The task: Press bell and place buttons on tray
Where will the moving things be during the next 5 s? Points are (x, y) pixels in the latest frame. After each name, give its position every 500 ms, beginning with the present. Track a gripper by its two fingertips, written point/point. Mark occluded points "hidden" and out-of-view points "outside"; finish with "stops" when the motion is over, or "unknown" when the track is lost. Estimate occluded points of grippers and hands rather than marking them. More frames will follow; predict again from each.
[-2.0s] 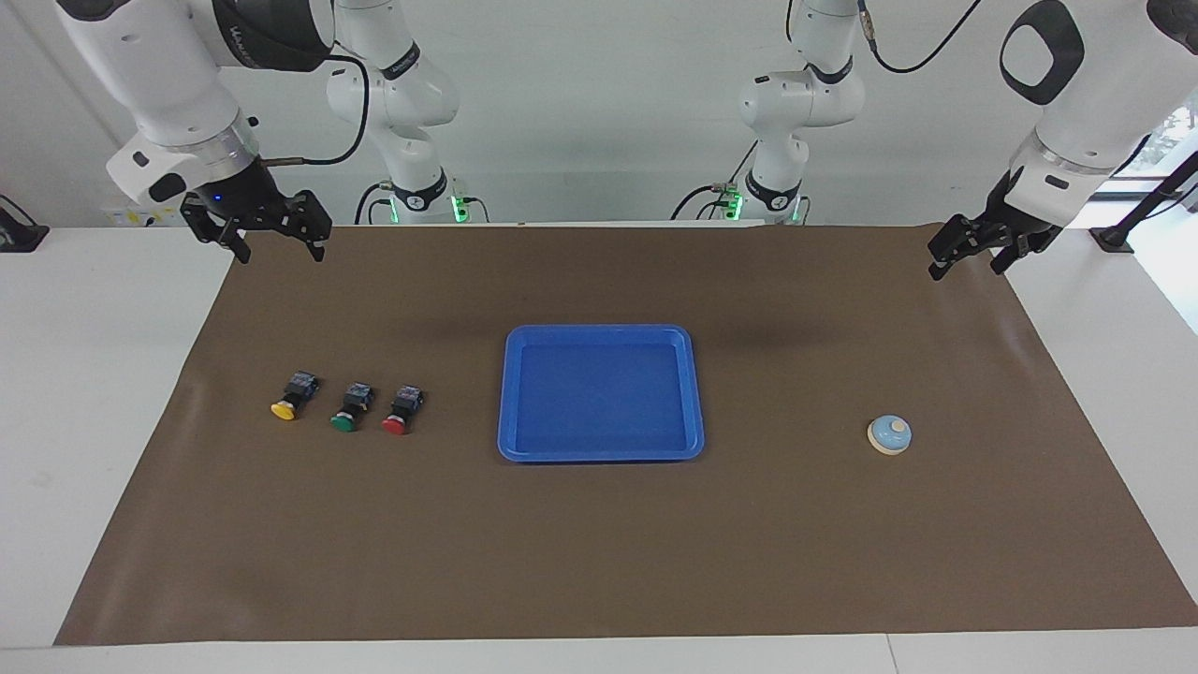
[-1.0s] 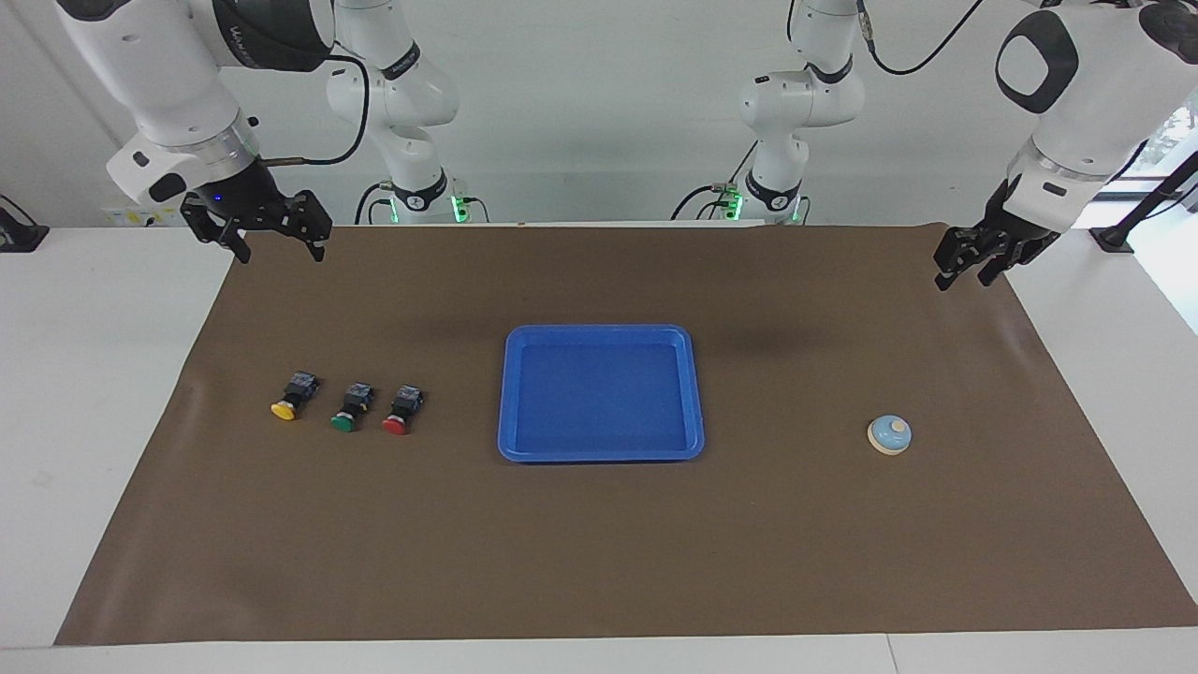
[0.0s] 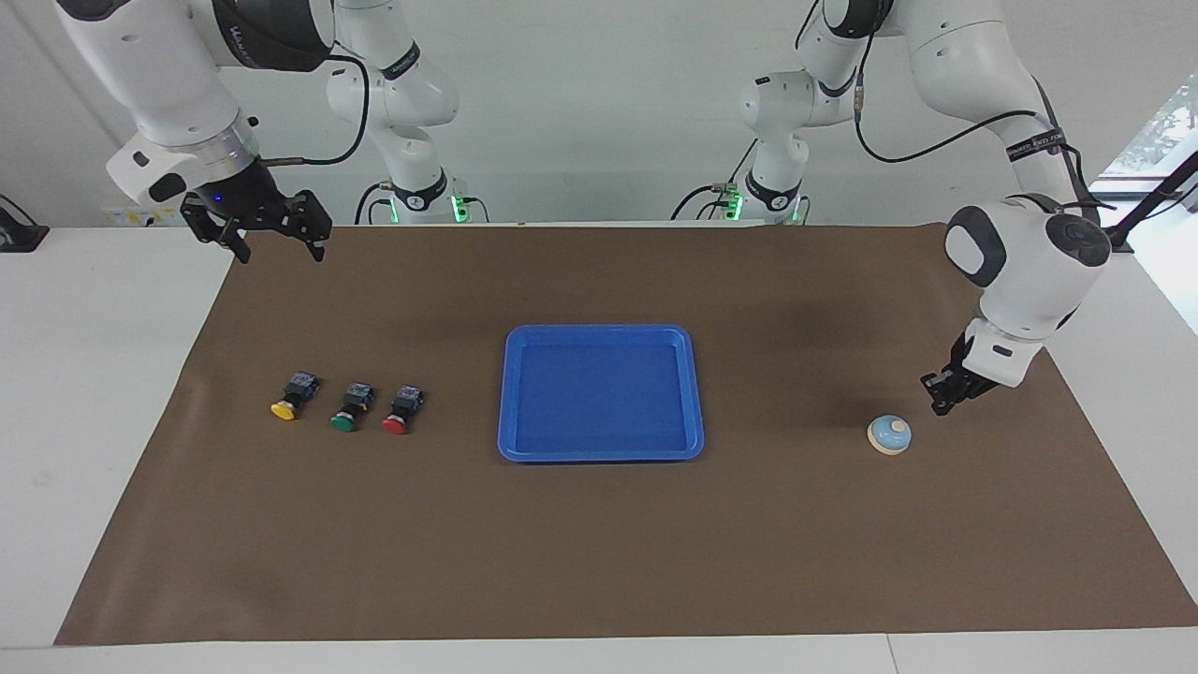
robot's left gripper: (943, 413)/(944, 412) (919, 423)/(920, 423) (917, 422)/(918, 422) (908, 419)/(908, 419) (906, 420)/(906, 420) (942, 398)/(955, 395) (957, 297)/(1010, 286) (941, 252)/(995, 242) (935, 264)/(987, 254) (937, 277)/(990, 267) (925, 271)/(981, 264)
robot's right gripper: (247, 256)/(316, 255) (247, 256)/(316, 255) (247, 256)/(316, 255) (247, 256)/(316, 255) (247, 256)/(316, 255) (247, 256)/(316, 255) (247, 256)/(316, 255) (248, 256)/(316, 254) (251, 251)/(319, 250) (269, 262)/(335, 262) (337, 298)/(396, 304)

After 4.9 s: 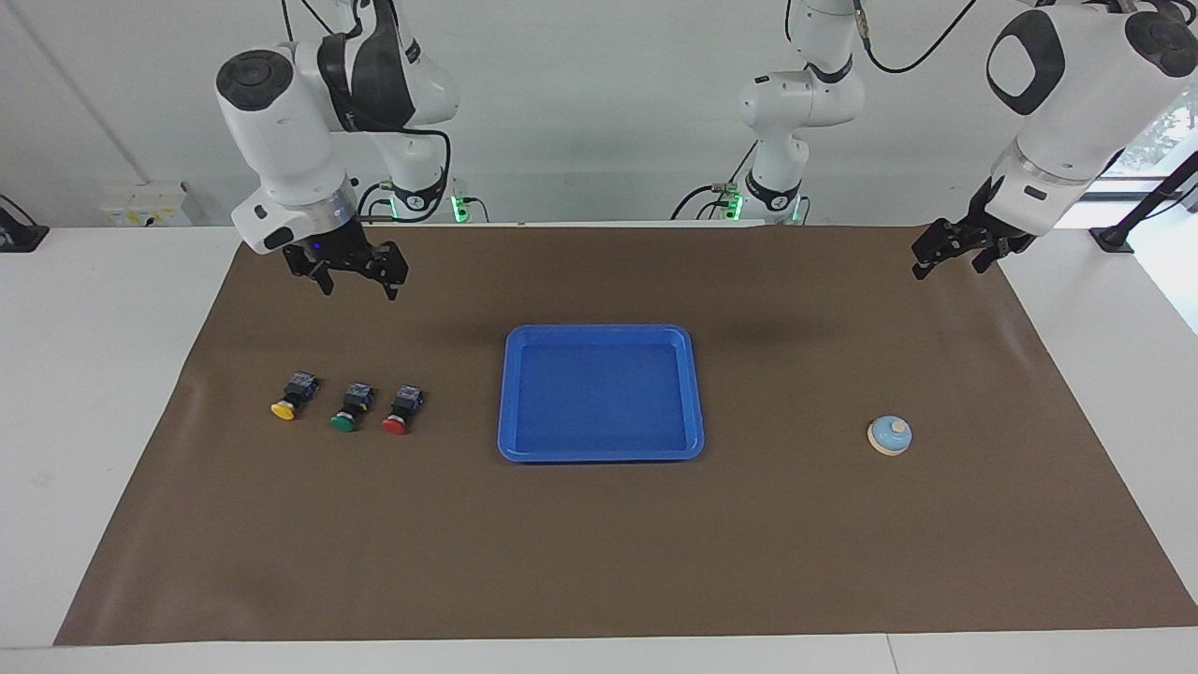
red push button: (402, 410) (402, 410) (402, 410) (402, 410) (402, 410) (401, 410) (408, 406) (466, 390) (513, 383) (545, 399) (545, 399)
robot's right gripper: (331, 290)/(390, 296) (359, 353)/(412, 362) (375, 377)/(425, 385) (383, 395)/(430, 404) (380, 402)/(426, 410) (392, 407)/(417, 412) (394, 407)/(416, 412) (464, 384)/(489, 388) (526, 385)/(550, 388) (536, 398)/(558, 400) (518, 386)/(565, 395)

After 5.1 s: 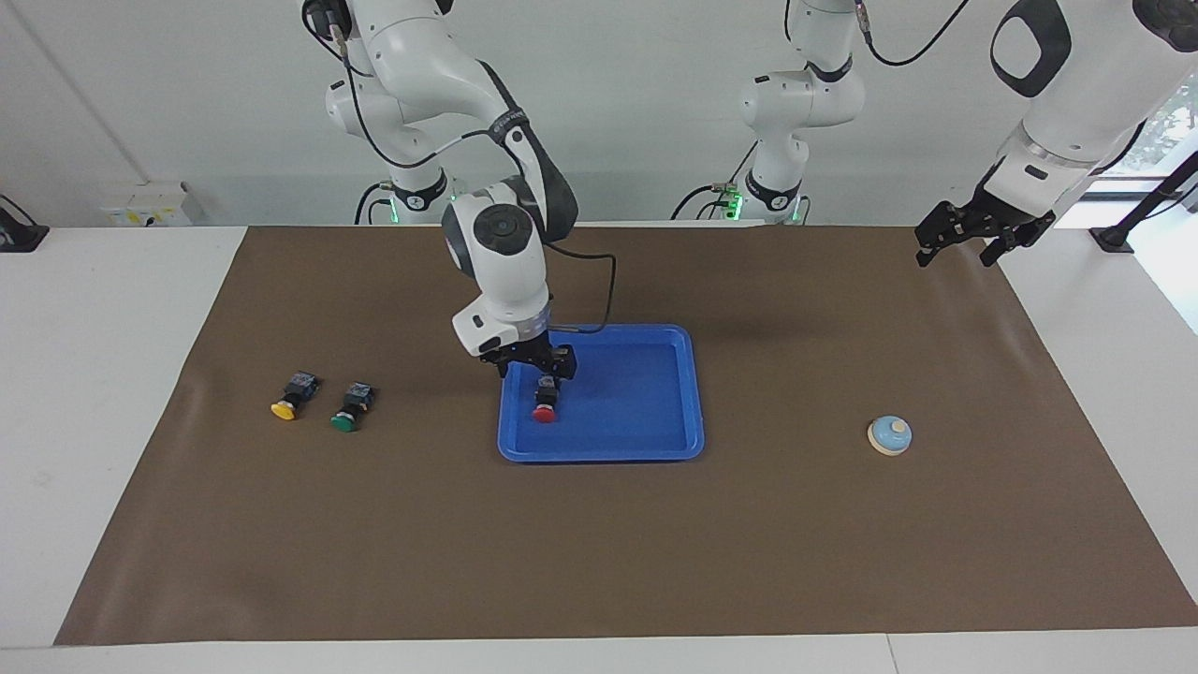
green push button: (352, 408) (352, 408) (352, 408) (352, 408) (352, 408) (352, 408) (352, 408) (350, 408) (348, 407) (374, 402) (456, 385)
robot's right gripper: (508, 377)/(557, 387) (432, 348)/(484, 361) (330, 356)/(383, 368) (314, 365)/(362, 378) (325, 373)/(372, 384) (330, 386)/(376, 397) (330, 395)/(375, 405) (338, 401)/(372, 409) (345, 406)/(365, 410) (373, 395)/(395, 400) (502, 368)/(524, 371)

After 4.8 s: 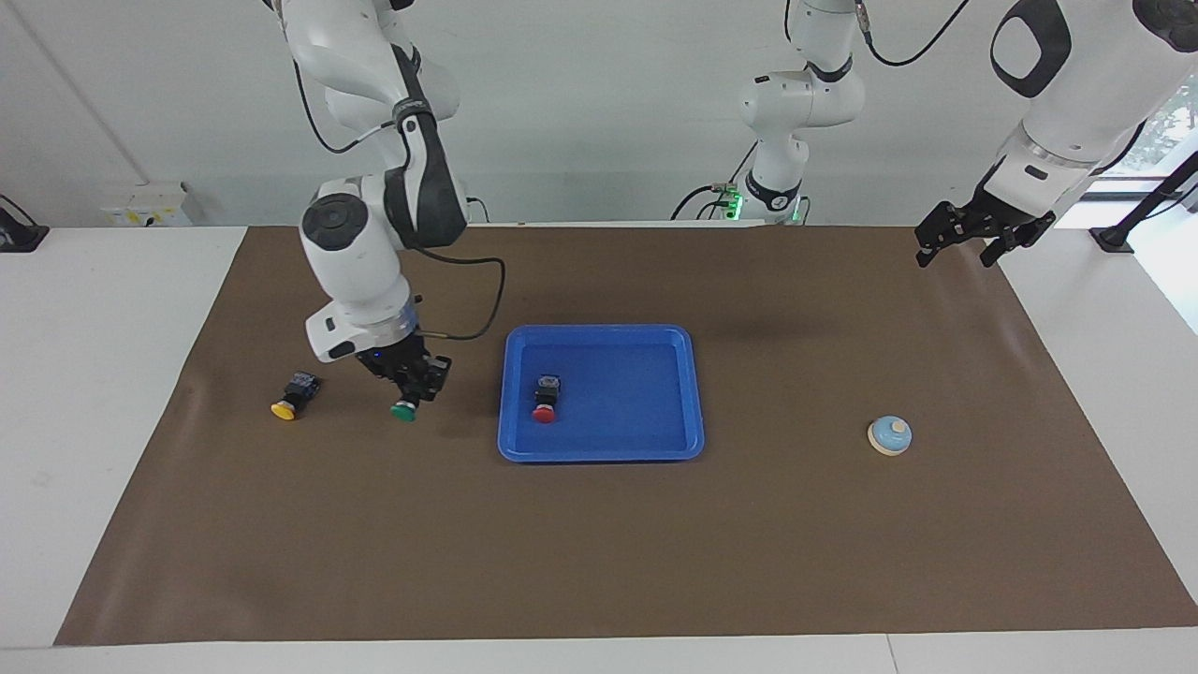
green push button: (408, 397) (521, 369) (578, 383) (589, 391) stops
robot's right gripper: (449, 382)/(472, 387) (557, 360)/(579, 362) (589, 383)/(610, 385) (581, 388)/(604, 392) (541, 372)/(589, 385) (415, 362)/(463, 384) (304, 377)/(350, 397) (279, 379)/(322, 397) (277, 381)/(319, 398) (279, 389)/(320, 406) (288, 396)/(314, 407)

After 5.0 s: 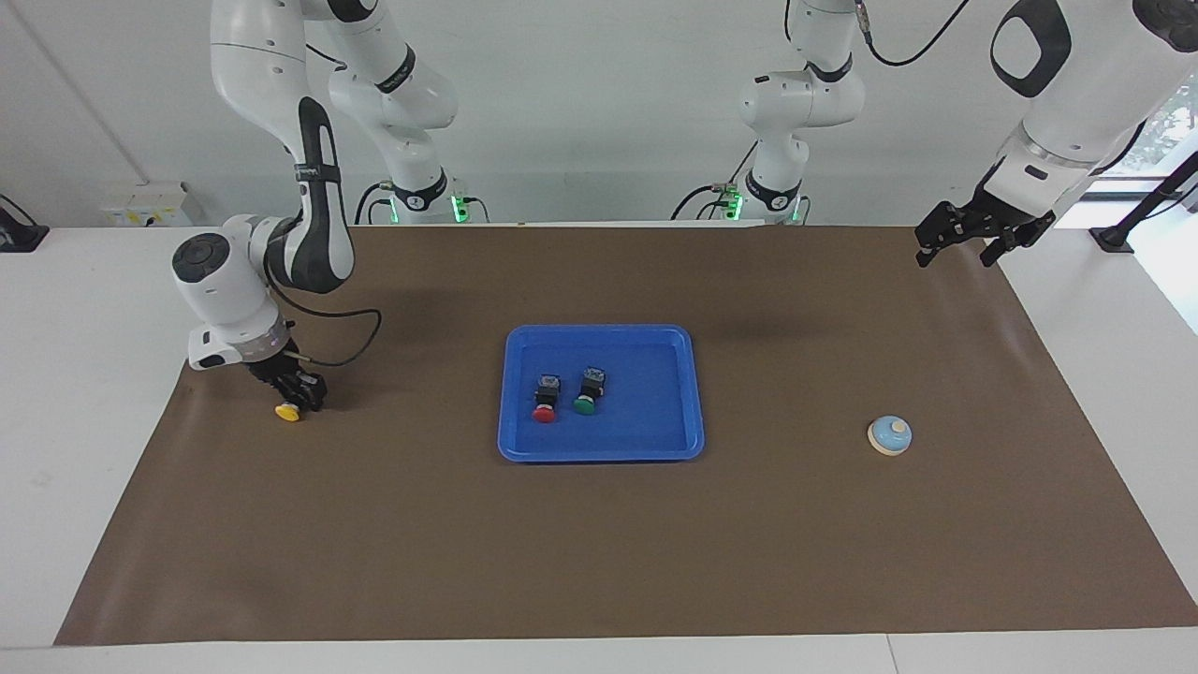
yellow push button: (296, 397) (301, 399) (337, 397) (464, 380) (571, 352) (629, 358) (633, 365) stops
robot's right gripper: (288, 396)/(314, 407) (296, 398)/(314, 404) (329, 394)/(350, 400) (456, 378)/(477, 384) (562, 352)/(583, 356) (621, 362)/(641, 365) (622, 368)/(643, 371) (620, 369)/(640, 372) (613, 367)/(647, 372) (603, 362)/(650, 372) (520, 361)/(567, 379)

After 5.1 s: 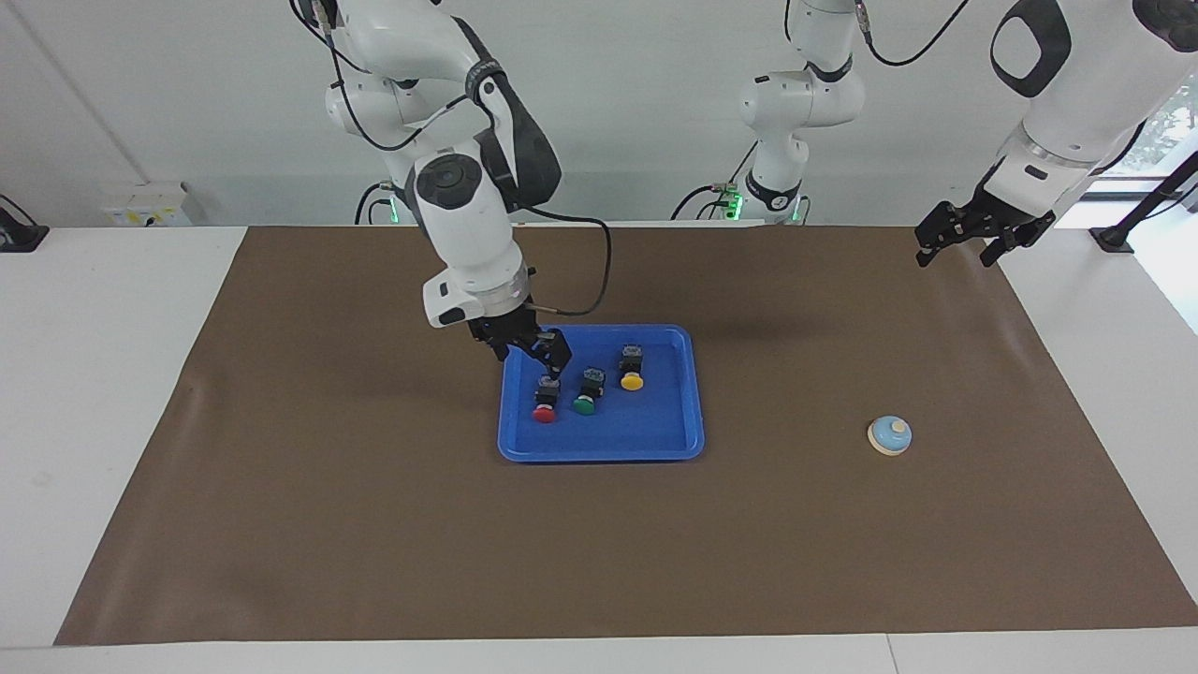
robot's left gripper: (929, 260)/(988, 258) (929, 260)/(988, 258) (929, 260)/(988, 258) (928, 260)/(986, 258) (918, 279)/(974, 278) (924, 324)/(934, 324) (906, 405)/(907, 405) (908, 424)/(908, 424) (899, 420)/(899, 420) (899, 419)/(899, 419) (931, 405)/(931, 405)
robot's right gripper: (507, 359)/(555, 376) (417, 347)/(472, 353) (340, 305)/(400, 301) (294, 250)/(362, 247) (275, 240)/(343, 238) stops

